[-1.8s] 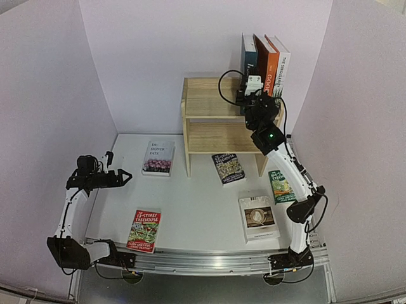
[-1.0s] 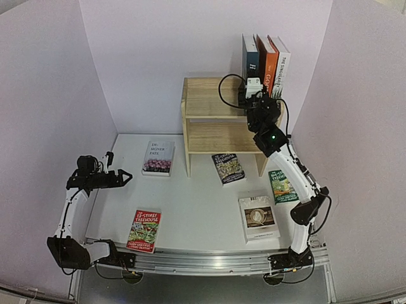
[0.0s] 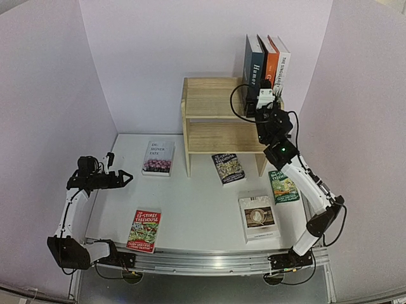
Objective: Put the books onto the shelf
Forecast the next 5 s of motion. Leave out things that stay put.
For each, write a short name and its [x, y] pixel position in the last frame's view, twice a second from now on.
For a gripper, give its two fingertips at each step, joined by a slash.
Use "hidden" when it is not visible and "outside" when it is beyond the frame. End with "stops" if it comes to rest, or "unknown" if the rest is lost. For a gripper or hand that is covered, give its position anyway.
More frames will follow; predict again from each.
left gripper: [133, 177]/[133, 178] [134, 178]/[134, 179] [134, 178]/[134, 180] [134, 179]/[134, 180] [134, 179]/[134, 181] [134, 179]/[134, 181] [136, 179]/[136, 181] [142, 178]/[142, 181] [148, 175]/[147, 180] [152, 170]/[151, 178] [151, 169]/[149, 177]
right gripper: [248, 88]/[278, 89] [228, 89]/[253, 87] [209, 90]/[228, 85] [214, 87]/[232, 82] [223, 84]/[242, 79] [220, 86]/[239, 81] [217, 91]/[236, 85] [211, 102]/[230, 96] [205, 119]/[222, 112] [198, 147]/[213, 139] [195, 158]/[207, 154]

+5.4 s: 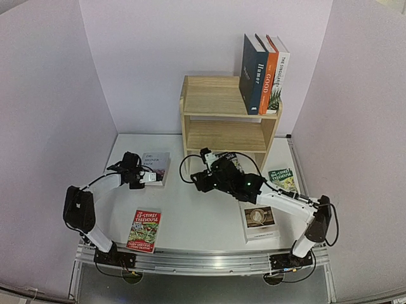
pink floral Designer Fate book: [154, 169] [152, 186] [153, 199] [153, 203] [164, 213] [170, 214] [176, 215] [178, 216] [179, 206] [177, 189] [174, 182]
left gripper: [143, 179]/[141, 187] [142, 196]/[140, 204] [145, 210]/[143, 218] [145, 211]/[143, 218] [149, 202]/[149, 204] [153, 200]/[153, 209] [156, 201]/[158, 212] [161, 211]/[161, 215] [162, 203]/[162, 205] [161, 189]/[157, 194] [159, 183]/[150, 191]
right gripper: [191, 177]/[198, 180] [179, 190]/[184, 194] [164, 197]/[168, 200] [164, 197]/[168, 199] [173, 203]/[176, 205] [175, 203]/[178, 205] [177, 203]/[179, 204] [177, 202]/[179, 204] [178, 195]/[183, 195] [173, 197]/[179, 191] [165, 201]/[168, 189]

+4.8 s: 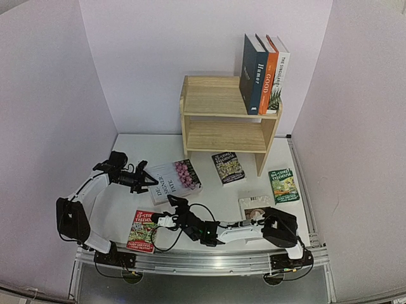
pink floral Designer Fate book: [173, 182] [176, 182] [181, 176] [190, 148] [215, 107] [232, 83] [239, 81] stops
left gripper: [159, 183]/[150, 191] [159, 181]/[152, 190] [151, 169]/[148, 178] [137, 159]/[137, 162] [138, 166]/[138, 168] [139, 171]/[139, 173] [140, 172]/[140, 174] stops
right gripper: [164, 207]/[167, 195] [167, 197]/[170, 185] [172, 189]/[180, 178] [186, 154]/[199, 149] [211, 107]/[225, 105] [227, 80]/[241, 80] [232, 77]/[249, 78] [231, 77]/[251, 78] [231, 79]/[248, 80] stops

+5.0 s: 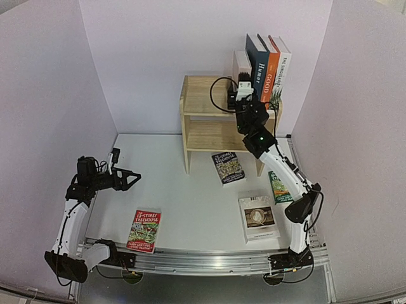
left gripper: [141, 175]/[141, 177] [141, 176]/[141, 178] [141, 176]/[141, 178] [142, 177]/[142, 179] [142, 179]/[142, 181] [143, 180]/[143, 182] [143, 180]/[143, 182] [143, 180]/[143, 182] [143, 181]/[143, 183] stops
right gripper: [232, 82]/[249, 82] [231, 82]/[253, 84] [228, 84]/[257, 87] [223, 90]/[250, 93] [218, 97]/[243, 99] [213, 103]/[236, 104] [204, 99]/[223, 93] [208, 90]/[226, 83] [207, 96]/[226, 90] [210, 101]/[229, 97] [224, 100]/[243, 100]

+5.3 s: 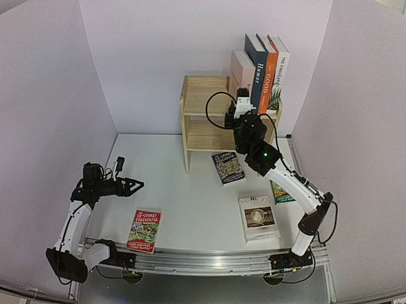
white coffee-cup book: [259, 219] [259, 219] [259, 219] [259, 219] [259, 219] [259, 219] [259, 219] [256, 219] [249, 219] [219, 217] [195, 215]
left gripper: [144, 184]/[144, 186] [144, 184]/[144, 186] [144, 184]/[144, 186] [144, 184]/[144, 186] [144, 184]/[144, 186] [144, 184]/[144, 186] [145, 184]/[145, 186] [147, 184]/[147, 186] [147, 185]/[147, 187] [154, 193]/[154, 195] [163, 197]/[162, 201]
right gripper: [232, 100]/[251, 101] [233, 99]/[251, 100] [233, 98]/[250, 100] [234, 96]/[250, 99] [231, 100]/[248, 102] [231, 116]/[246, 119] [246, 181]/[249, 185] [252, 202]/[255, 205] [249, 206]/[252, 208] [227, 205]/[229, 208] [208, 204]/[209, 207]

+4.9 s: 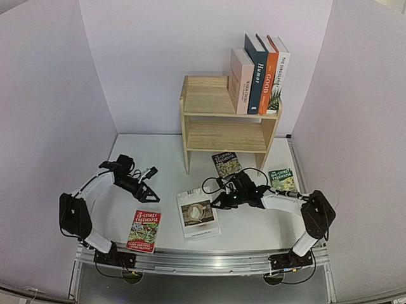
white coffee-cup book: [198, 215] [188, 214] [185, 207] [179, 202] [159, 189] [154, 187] [154, 183] [154, 179] [154, 174] [151, 137] [202, 88]
left gripper: [159, 199]/[159, 201] [174, 190]/[170, 201] [176, 201]/[174, 203] [172, 193]/[171, 195] [153, 183]/[146, 186] [149, 180]/[141, 184] [148, 169]/[142, 172] [146, 155]/[142, 158] [144, 141]/[143, 144] [119, 110]/[118, 113] [127, 133]/[126, 136]
right gripper: [211, 205]/[213, 207] [200, 202]/[202, 205] [196, 198]/[199, 199] [197, 186]/[203, 191] [157, 193]/[169, 186] [146, 194]/[156, 185] [148, 192]/[157, 183] [150, 189]/[160, 180] [153, 186]/[163, 177] [153, 154]/[166, 148] [197, 105]/[213, 101]

